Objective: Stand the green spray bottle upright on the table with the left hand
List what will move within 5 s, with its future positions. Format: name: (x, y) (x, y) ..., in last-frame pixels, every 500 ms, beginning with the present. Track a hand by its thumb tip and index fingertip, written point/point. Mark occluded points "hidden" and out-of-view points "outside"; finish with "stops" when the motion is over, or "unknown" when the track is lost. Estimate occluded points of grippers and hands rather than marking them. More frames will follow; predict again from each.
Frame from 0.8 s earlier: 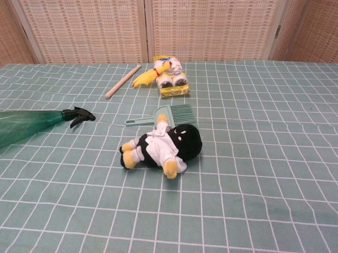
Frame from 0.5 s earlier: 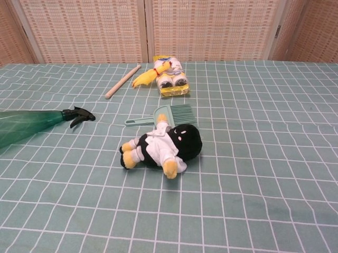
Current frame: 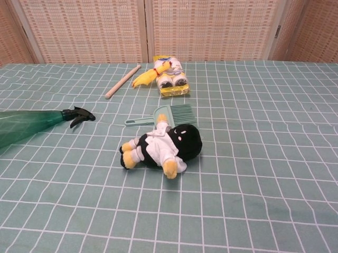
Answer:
green spray bottle: (31, 125) (31, 125) (31, 125) (31, 125) (31, 123) (34, 120) (35, 78) (34, 27) (39, 25) (54, 36) (65, 44)
left robot hand: outside (30, 112)/(43, 71) (52, 112)/(60, 76) (57, 131)/(61, 98) (50, 128)/(58, 106) (52, 121)/(54, 104) (37, 77)/(57, 58) (20, 5)/(32, 0) (17, 2)/(25, 0) (41, 5)/(39, 1) (57, 7)/(48, 2)

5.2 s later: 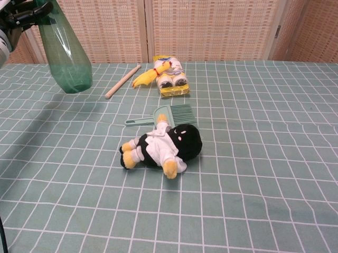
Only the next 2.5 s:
green spray bottle: (62, 45) (54, 63) (58, 73) (58, 81) stops
left robot hand: (52, 6)/(42, 2) (45, 28)/(32, 14) (50, 41)/(36, 23) (50, 47)/(43, 11) (41, 59)/(31, 26) (7, 69)/(16, 47)

